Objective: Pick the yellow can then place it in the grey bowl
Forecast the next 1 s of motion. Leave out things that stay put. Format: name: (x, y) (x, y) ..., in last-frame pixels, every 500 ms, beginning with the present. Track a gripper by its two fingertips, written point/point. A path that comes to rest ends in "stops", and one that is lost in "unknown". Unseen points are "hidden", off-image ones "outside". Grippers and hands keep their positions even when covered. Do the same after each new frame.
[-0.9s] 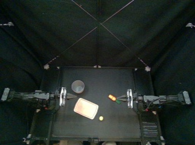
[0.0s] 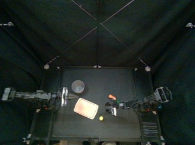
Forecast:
right gripper: (105, 110)/(105, 105) (100, 120)/(100, 111) (100, 123)/(100, 114)

